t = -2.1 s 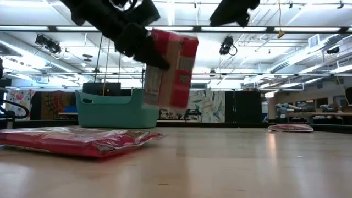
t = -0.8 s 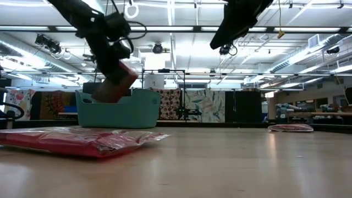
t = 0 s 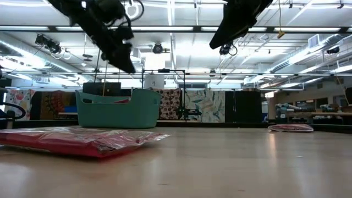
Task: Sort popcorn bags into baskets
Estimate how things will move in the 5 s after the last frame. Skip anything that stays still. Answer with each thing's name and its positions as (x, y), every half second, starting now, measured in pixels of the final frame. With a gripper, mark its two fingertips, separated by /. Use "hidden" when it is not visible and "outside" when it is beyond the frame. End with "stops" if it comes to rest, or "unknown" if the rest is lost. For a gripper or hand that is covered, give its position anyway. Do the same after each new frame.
robot's left gripper: (130, 73)/(135, 73) (126, 64)/(120, 55) (56, 93)/(34, 79) outside outside outside outside outside outside outside outside
robot's right gripper: (211, 46)/(211, 48) (216, 51)/(216, 53) (213, 54)/(213, 55) (209, 52)/(209, 52) (199, 50)/(199, 51) (200, 56)/(200, 57) stops

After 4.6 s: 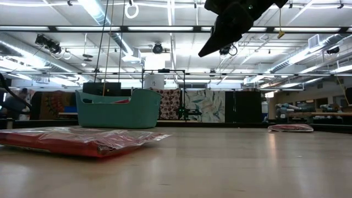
red popcorn bag: hidden hidden hidden hidden hidden hidden hidden hidden (93, 66) (99, 70) (106, 74)
robot's left gripper: outside outside outside outside outside outside outside (61, 26)/(61, 26) (103, 34)/(103, 34) (118, 43)/(118, 43) (118, 50)/(118, 50)
robot's right gripper: (200, 55)/(199, 56) (201, 55)/(200, 56) (202, 56)/(201, 57) (202, 55)/(201, 56) (202, 55)/(201, 56) (202, 55)/(201, 56) (202, 55)/(201, 56) (208, 54)/(207, 56) (213, 50)/(212, 52) (222, 60)/(221, 63) (226, 60)/(225, 63)

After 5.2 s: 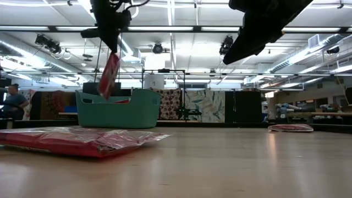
red popcorn bag: (109, 76) (110, 86) (111, 96) (111, 100) stops
red popcorn bag: (75, 141) (75, 141) (75, 141) (75, 141) (75, 141) (75, 141) (75, 141) (75, 141) (75, 140) (78, 134) (100, 99)
robot's left gripper: (115, 52)/(115, 52) (114, 70)/(114, 70) (116, 90)/(116, 91) (124, 80)/(119, 85) (124, 73)/(119, 67) (75, 107)/(60, 100) (37, 111)/(0, 119) outside (11, 131)/outside (8, 141)/(7, 142) (76, 55)/(76, 55)
robot's right gripper: (225, 60)/(224, 63) (223, 57)/(222, 61) (223, 57)/(223, 61) (224, 59)/(223, 61) (221, 61)/(219, 63) (222, 61)/(220, 63) (219, 59)/(217, 62) stops

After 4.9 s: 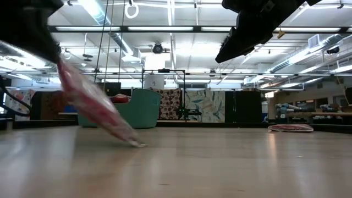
red popcorn bag: (96, 105) (115, 76) (131, 58) (131, 61) (131, 64) (126, 73) (120, 84) (114, 95) (112, 97) stops
robot's left gripper: (62, 67)/(62, 67) (115, 39)/(115, 39) (139, 22)/(139, 22) (148, 23)/(148, 23) (134, 42)/(134, 42) (140, 55)/(140, 55) (117, 73)/(117, 73) (92, 82)/(92, 84) (122, 66)/(124, 64) (151, 46)/(152, 43) (148, 47)/(149, 45)
robot's right gripper: (218, 58)/(216, 61) (218, 58)/(216, 61) (217, 58)/(216, 61) (217, 58)/(216, 61) (216, 55)/(214, 58) (215, 52)/(213, 55) (217, 50)/(215, 54) (218, 49)/(216, 54) (224, 70)/(223, 72) (249, 100)/(250, 98) (257, 110)/(260, 106)

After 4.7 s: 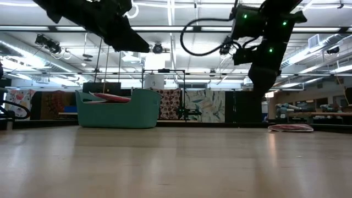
red popcorn bag: (290, 128) (290, 128) (290, 128) (290, 128) (282, 128) (276, 128) (274, 128) (274, 128) (274, 128) (282, 128) (283, 127)
robot's left gripper: (150, 50)/(150, 47) (143, 39)/(144, 37) (130, 34)/(130, 31) (130, 35)/(130, 32) (130, 38)/(129, 35) (137, 57)/(137, 56) (142, 59)/(142, 57) (143, 55)/(143, 53) stops
robot's right gripper: (254, 103)/(255, 101) (265, 120)/(267, 114) (274, 126)/(276, 119) (275, 130)/(275, 127) (272, 123)/(272, 123) (243, 90)/(243, 90) (244, 106)/(243, 104) (245, 124)/(245, 120) (253, 133)/(255, 127) (268, 130)/(268, 125) (275, 128)/(275, 128)

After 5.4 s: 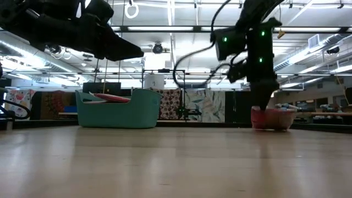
red popcorn bag: (273, 119) (268, 114) (264, 129) (264, 129) (264, 129) (265, 128) (263, 129) (263, 129) (262, 126) (258, 121) (255, 114)
robot's left gripper: (144, 54)/(142, 51) (166, 80)/(167, 81) (209, 90)/(214, 94) (205, 110)/(207, 117) (194, 113)/(196, 119) (182, 106)/(183, 111) (177, 98)/(177, 102) (173, 96)/(172, 100) (171, 95)/(170, 98) (174, 96)/(174, 98) (209, 97)/(210, 102)
robot's right gripper: (263, 110)/(263, 110) (259, 93)/(259, 93) (251, 82)/(251, 82) (239, 104)/(237, 103) (240, 128)/(235, 124) (245, 134)/(239, 131) (243, 132)/(236, 129) (239, 129)/(233, 127) (242, 136)/(238, 134) (234, 123)/(234, 123) (227, 92)/(227, 92)

